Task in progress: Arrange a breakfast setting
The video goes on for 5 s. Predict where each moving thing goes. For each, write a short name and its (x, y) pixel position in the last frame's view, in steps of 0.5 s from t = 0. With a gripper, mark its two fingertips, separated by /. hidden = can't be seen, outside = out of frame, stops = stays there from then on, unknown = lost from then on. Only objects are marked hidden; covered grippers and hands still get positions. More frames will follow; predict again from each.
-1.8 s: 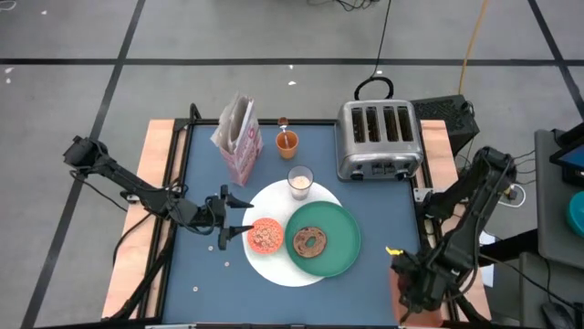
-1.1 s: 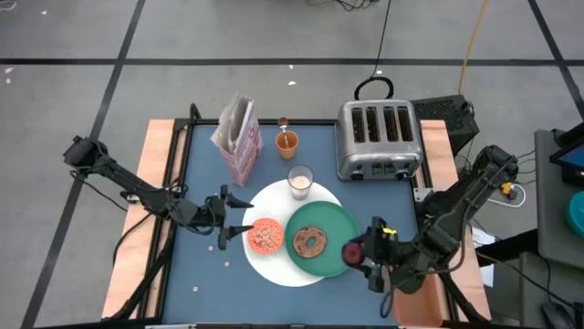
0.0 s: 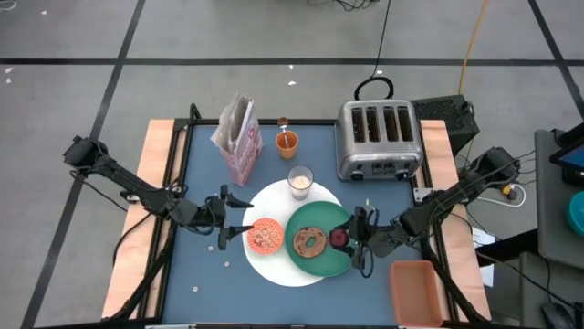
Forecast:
dark red plum: (339, 238) (343, 236) (341, 237) (341, 238) (341, 239) (341, 244) (340, 249) stops
robot's right gripper: (333, 246)/(334, 229) (336, 244)/(339, 227) (335, 245)/(337, 229) (334, 246)/(336, 229) (334, 248)/(336, 227) (332, 249)/(333, 227) (329, 247)/(329, 224) (314, 216)/(319, 195) (300, 175)/(311, 156) (289, 141)/(304, 126) (283, 132)/(298, 119)

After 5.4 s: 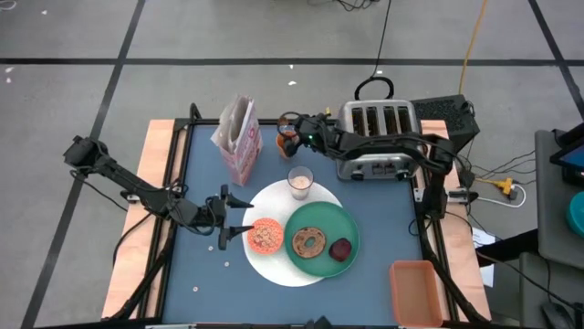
robot's right gripper: (283, 132)/(298, 121) (281, 131)/(295, 120) (283, 128)/(298, 119) (282, 126)/(297, 117) (281, 127)/(296, 119) (281, 129)/(296, 121) (278, 129)/(292, 121) (279, 130)/(291, 123) (280, 127)/(288, 122) stops

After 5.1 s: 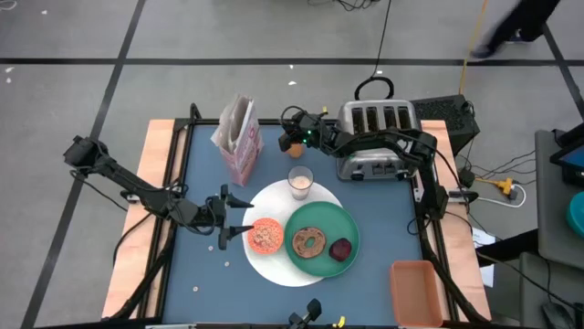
metal spoon with pale handle: hidden hidden hidden (295, 130) (315, 150) (336, 171) (356, 192) (362, 208) (367, 224) (367, 232) (366, 232)
robot's right gripper: (284, 124)/(284, 124) (284, 124)/(284, 124) (280, 127)/(281, 127) (281, 116)/(282, 116) (296, 97)/(297, 97) (334, 117)/(334, 117) (350, 174)/(350, 174) (355, 204)/(355, 204) (361, 214)/(361, 214) (361, 219)/(361, 219) (359, 220)/(359, 220)

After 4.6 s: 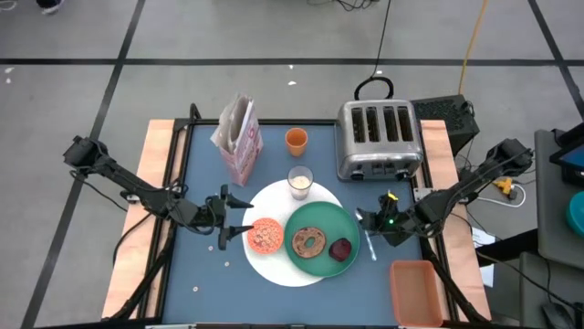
robot's left gripper: (253, 207)/(253, 227) (253, 207)/(253, 227) (253, 207)/(253, 227) (253, 207)/(253, 227) (253, 207)/(253, 227) (253, 207)/(253, 227) (247, 202)/(246, 224) (235, 195)/(233, 217) (220, 177)/(220, 199) (214, 171)/(215, 193) (226, 176)/(227, 196)
robot's right gripper: (360, 221)/(360, 221) (359, 220)/(359, 220) (360, 225)/(362, 225) (360, 225)/(364, 226) (363, 226)/(367, 226) (366, 222)/(369, 222) (366, 214)/(367, 213) (374, 199)/(374, 195) (385, 185)/(385, 178) (390, 182)/(390, 176) (390, 180)/(390, 178)

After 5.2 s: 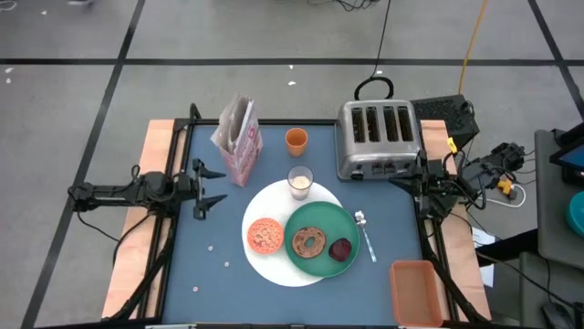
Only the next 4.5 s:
robot's right gripper: (390, 179)/(390, 179) (391, 181)/(391, 181) (387, 186)/(387, 186) (378, 190)/(378, 190) (375, 187)/(375, 187) (368, 189)/(368, 189) (368, 186)/(368, 186) stops

